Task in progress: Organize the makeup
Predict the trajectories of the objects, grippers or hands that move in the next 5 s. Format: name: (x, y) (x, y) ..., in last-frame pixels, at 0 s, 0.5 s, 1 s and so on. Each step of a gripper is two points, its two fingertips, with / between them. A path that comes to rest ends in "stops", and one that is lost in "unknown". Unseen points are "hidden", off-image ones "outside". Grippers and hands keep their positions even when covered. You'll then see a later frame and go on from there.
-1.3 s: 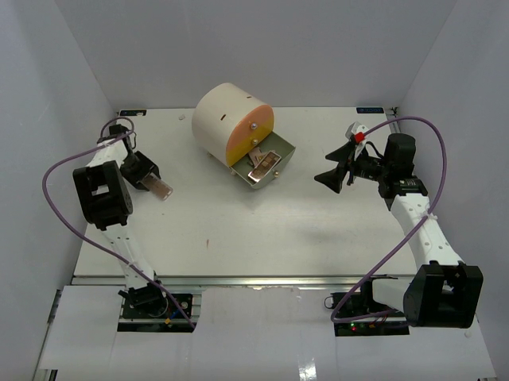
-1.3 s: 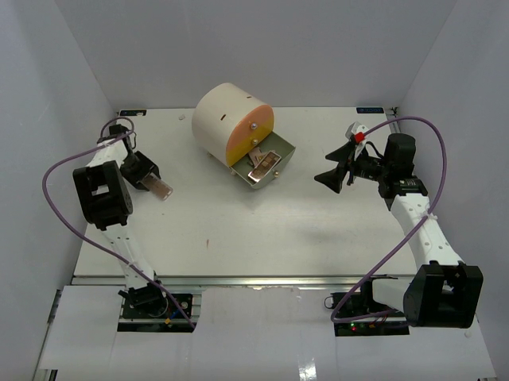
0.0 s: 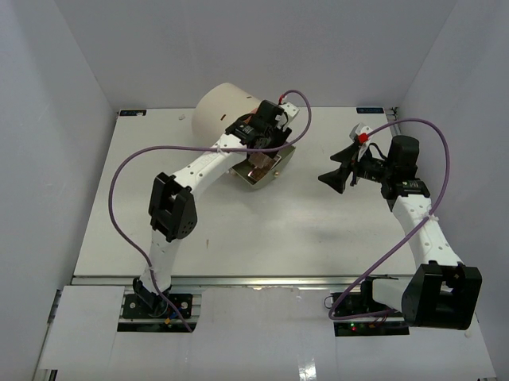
brown eyeshadow palette: (262, 160) (260, 162) hidden hidden (259, 158) (259, 158) (259, 158) (259, 158) (259, 158) (250, 156) hidden
gray organizer drawer with knob: (263, 160) (263, 160) (263, 160) (263, 160) (263, 160) (263, 160) (263, 160) (263, 160) (263, 160) (253, 154) (245, 150)
robot's left gripper: (261, 140)/(274, 149) (258, 143)/(269, 154) (259, 147)/(269, 158) (255, 146)/(264, 157) (252, 143)/(265, 159) (261, 143)/(274, 159) (247, 113)/(272, 125) (182, 95)/(204, 93) (200, 102)/(216, 101) (205, 106)/(219, 106) (204, 106)/(218, 105)
robot's right gripper: (318, 176)/(329, 157) (318, 176)/(329, 158) (318, 177)/(329, 158) (318, 177)/(329, 158) (318, 177)/(329, 158) (317, 179)/(328, 160) (317, 178)/(329, 160) (296, 171)/(297, 171) (292, 178)/(292, 178) (264, 159)/(265, 159) (255, 156)/(257, 157)

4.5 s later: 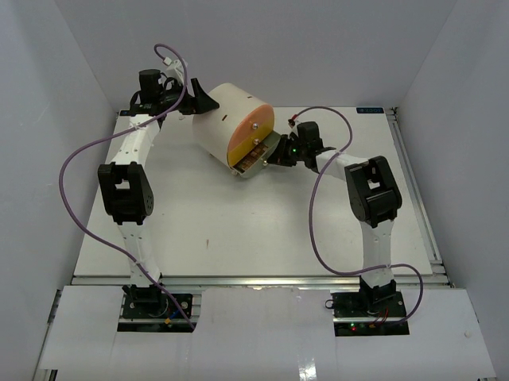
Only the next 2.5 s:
robot's left gripper: (205, 106)/(219, 106) (205, 106)/(219, 106) (183, 96)/(201, 91) (164, 122)/(184, 122) (189, 181)/(207, 191) (192, 182)/(209, 192)
robot's right gripper: (267, 161)/(267, 161) (255, 155)/(257, 156) (277, 156)/(282, 153) (303, 187)/(317, 166) (317, 198)/(335, 177) (326, 202)/(347, 185)

